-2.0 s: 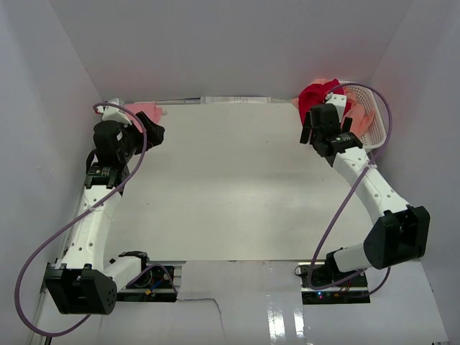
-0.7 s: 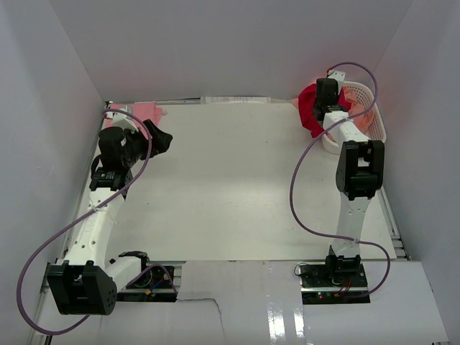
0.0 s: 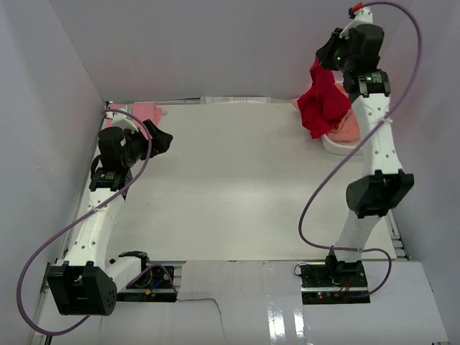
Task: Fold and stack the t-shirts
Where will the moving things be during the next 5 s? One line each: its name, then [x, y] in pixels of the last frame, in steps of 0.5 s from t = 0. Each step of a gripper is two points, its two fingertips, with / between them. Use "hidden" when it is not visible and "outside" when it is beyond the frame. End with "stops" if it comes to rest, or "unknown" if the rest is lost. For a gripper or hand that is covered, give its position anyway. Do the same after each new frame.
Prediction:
red t-shirt: [323, 103] [265, 182] [250, 221] [250, 208] stops
robot's right gripper: [317, 52]/[317, 52] [315, 109]/[315, 109] [278, 139]/[278, 139] [266, 112]/[266, 112] [261, 135]/[261, 135] [278, 95]/[296, 98] [269, 191]/[278, 189] [268, 231]/[280, 228] [263, 231]/[273, 228] [259, 223]/[269, 221] [264, 225]/[276, 222]

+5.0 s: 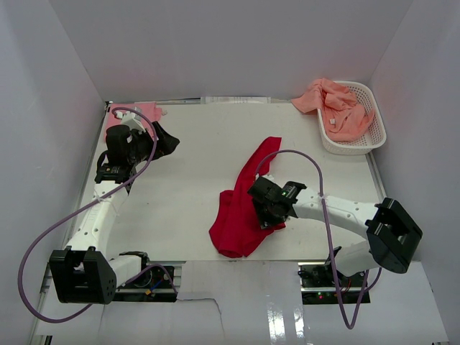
red t-shirt: [249, 207] [249, 207] [249, 207] [246, 199] [247, 184] [254, 178] [261, 173] [264, 171] [265, 170] [247, 161] [225, 152]
robot's left gripper: [160, 146]/[178, 140] [160, 146]/[178, 140] [160, 146]/[178, 140] [160, 146]/[179, 140] [184, 151]/[202, 148] [204, 160]/[222, 160] [227, 191]/[236, 189] [229, 204]/[241, 203] [236, 208]/[236, 208] [178, 122]/[178, 122] [165, 109]/[165, 109]
robot's right gripper: [264, 225]/[276, 222] [264, 227]/[274, 223] [263, 226]/[263, 226] [249, 181]/[249, 181] [272, 103]/[272, 103] [312, 105]/[312, 105] [312, 123]/[312, 123] [311, 127]/[311, 127] [311, 127]/[311, 127] [311, 144]/[311, 144] [318, 167]/[318, 167]

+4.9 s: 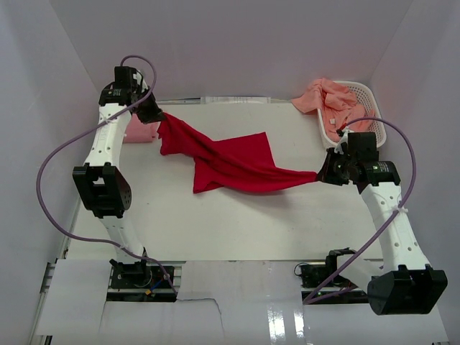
red t-shirt: [227, 160] [220, 133] [218, 175] [217, 203] [217, 203] [217, 203] [217, 203] [218, 202] [226, 177] [232, 163] [229, 181]
robot's left gripper: [165, 117]/[165, 117] [159, 74]/[159, 74] [161, 116]/[161, 116] [168, 160]/[168, 160] [167, 178]/[167, 178] [169, 181]/[169, 181] [170, 185]/[170, 185] [169, 181]/[169, 181] [174, 156]/[174, 156] [234, 108]/[234, 108] [252, 106]/[253, 105]
robot's right gripper: [317, 177]/[317, 177] [323, 130]/[323, 130] [296, 232]/[304, 234] [274, 200]/[288, 201] [240, 172]/[252, 170] [235, 169]/[245, 167] [233, 166]/[242, 164] [241, 160]/[241, 160] [271, 104]/[271, 104] [197, 153]/[197, 153] [188, 184]/[191, 169]

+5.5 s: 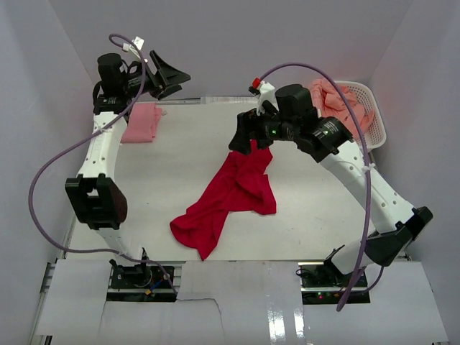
robot's left gripper: [184, 87]/[192, 77] [187, 181]/[209, 180] [179, 209]/[200, 209] [180, 219]/[202, 220] [197, 236]/[218, 247] [197, 235]/[218, 246] [197, 235]/[218, 246] [197, 236]/[218, 246] [196, 237]/[217, 248] [198, 246]/[209, 254] [201, 252]/[214, 263]
robot's right gripper: [229, 146]/[246, 138] [257, 197]/[273, 193] [256, 189]/[267, 188] [256, 175]/[267, 175] [260, 159]/[268, 160] [260, 168]/[268, 168] [260, 170]/[267, 170] [260, 170]/[264, 170] [262, 168]/[262, 168] [263, 153]/[263, 153] [263, 154]/[263, 154]

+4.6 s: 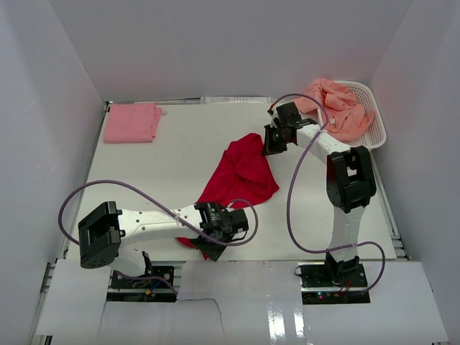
red t-shirt: [227, 194] [227, 194] [227, 194] [227, 194] [227, 194] [228, 193] [228, 193] [228, 192] [230, 183] [232, 174] [252, 174]
robot's left gripper: [199, 248]/[212, 258] [202, 251]/[215, 262] [208, 252]/[217, 260] [207, 248]/[216, 256] [206, 250]/[217, 258] [207, 252]/[216, 258] [210, 254]/[211, 255] [209, 252]/[209, 252] [229, 201]/[229, 201] [183, 157]/[183, 157] [151, 140]/[151, 140]
robot's right gripper: [263, 154]/[263, 154] [263, 154]/[263, 154] [263, 155]/[263, 155] [265, 158]/[265, 158] [267, 159]/[267, 159] [268, 157]/[268, 157] [269, 157]/[269, 157] [270, 151]/[270, 151] [281, 128]/[281, 128] [317, 100]/[317, 100] [339, 111]/[339, 111]

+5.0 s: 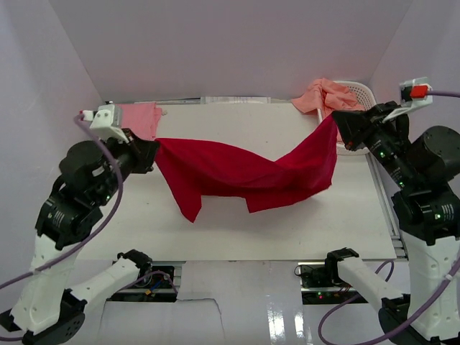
red t-shirt: [252, 172] [259, 187] [263, 211] [242, 217] [238, 209] [235, 197] stops
robot's left gripper: [158, 141]/[158, 141] [117, 132]/[117, 132] [115, 137]/[115, 137] [165, 149]/[165, 149] [176, 153]/[176, 153] [169, 129]/[178, 125] [158, 123]/[178, 115] [153, 145]/[163, 135] [158, 146]/[168, 136] [159, 143]/[168, 135] [163, 143]/[172, 135]
robot's right gripper: [335, 110]/[335, 110] [395, 123]/[395, 123] [399, 126]/[399, 126] [291, 130]/[291, 130] [276, 120]/[276, 120] [277, 115]/[277, 115] [277, 116]/[277, 116] [277, 120]/[277, 120] stops

